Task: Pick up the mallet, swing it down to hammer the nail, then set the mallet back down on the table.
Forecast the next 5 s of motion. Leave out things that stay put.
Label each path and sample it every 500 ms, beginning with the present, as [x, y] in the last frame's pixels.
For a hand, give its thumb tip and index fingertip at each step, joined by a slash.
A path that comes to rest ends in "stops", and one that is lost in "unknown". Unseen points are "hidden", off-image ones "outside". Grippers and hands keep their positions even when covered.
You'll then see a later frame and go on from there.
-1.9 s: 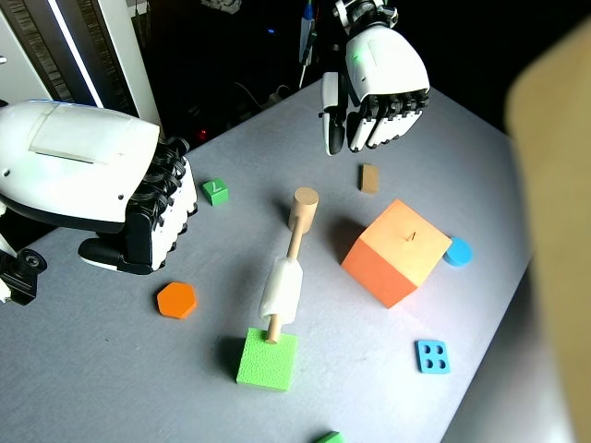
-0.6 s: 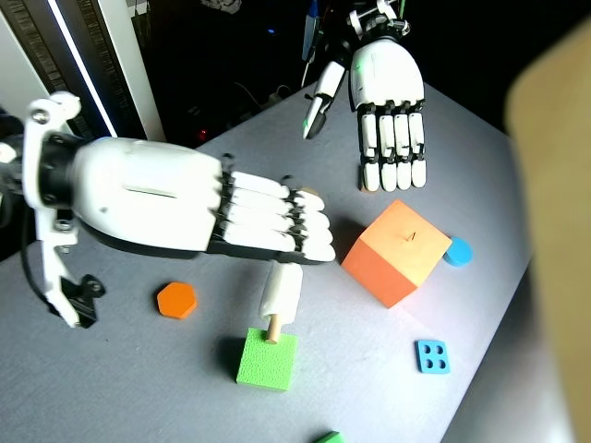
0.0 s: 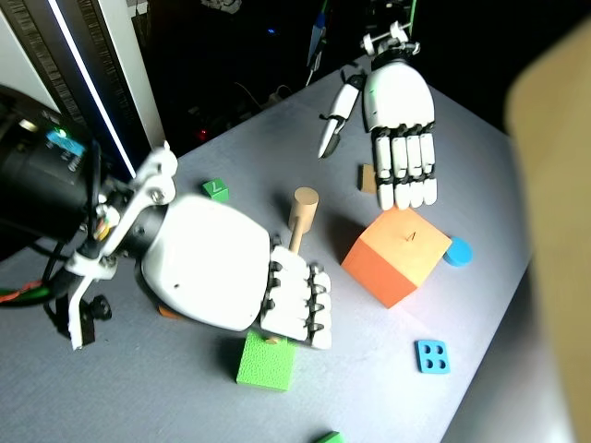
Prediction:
wooden mallet with white grip: [288, 265] [288, 265] [288, 264] [290, 264] [292, 265] [291, 265] [290, 265] [285, 263] [276, 260] [268, 256] [306, 266]
left robot hand: [263, 249]/[325, 280] [280, 251]/[342, 274] [288, 254]/[351, 273] [289, 256]/[352, 274] [286, 259]/[345, 278] [284, 261]/[342, 281] [289, 257]/[326, 271] [289, 251]/[312, 262] [284, 247]/[304, 260] [280, 243]/[295, 257] [325, 246]/[343, 266]
right robot hand: [321, 156]/[387, 208] [326, 167]/[388, 217] [331, 172]/[393, 221] [335, 175]/[400, 222] stops

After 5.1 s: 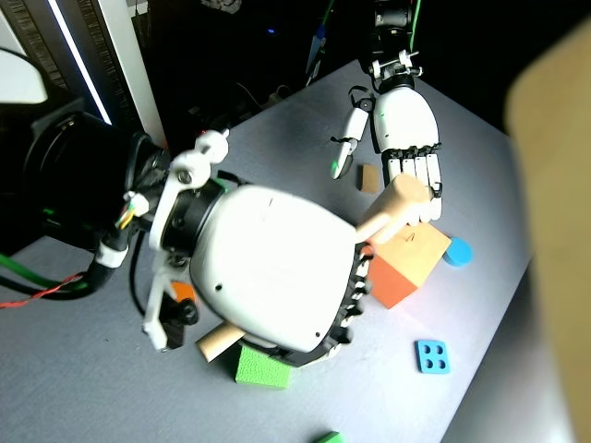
wooden mallet with white grip: [316, 269] [362, 244] [387, 271] [376, 272] [361, 293] [308, 308] [276, 256] [284, 234] [295, 233] [294, 245] [296, 262]
left robot hand: [337, 247]/[356, 269] [381, 221]/[398, 237] [403, 250]/[418, 266] [389, 251]/[405, 265] [374, 270]/[389, 285] [326, 277]/[342, 289] [292, 233]/[304, 241] [295, 216]/[308, 227] [298, 216]/[315, 226] [296, 222]/[331, 255] [295, 223]/[345, 261]
right robot hand: [334, 177]/[399, 224] [334, 177]/[399, 224] [335, 177]/[400, 224] [335, 177]/[400, 224] [335, 177]/[400, 224] [335, 177]/[400, 224] [339, 179]/[403, 228] [348, 162]/[417, 215] [326, 150]/[390, 209] [320, 147]/[382, 205] [321, 148]/[384, 205]

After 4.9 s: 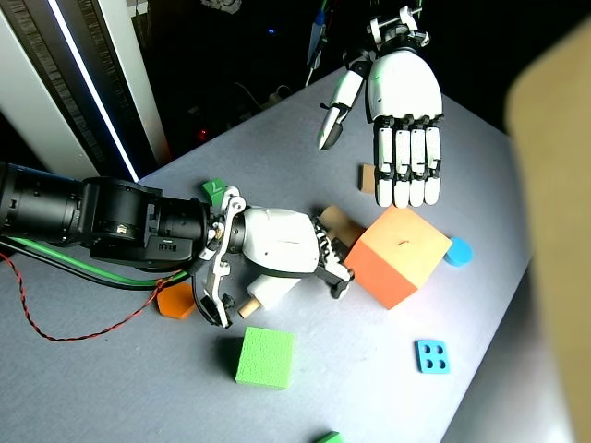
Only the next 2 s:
left robot hand: [297, 223]/[345, 261] [271, 214]/[335, 255] [220, 191]/[275, 245] [206, 196]/[246, 242] [199, 203]/[220, 224]
right robot hand: [321, 148]/[384, 205] [322, 147]/[387, 205] [321, 146]/[384, 205] [308, 147]/[359, 202] [303, 155]/[339, 168]

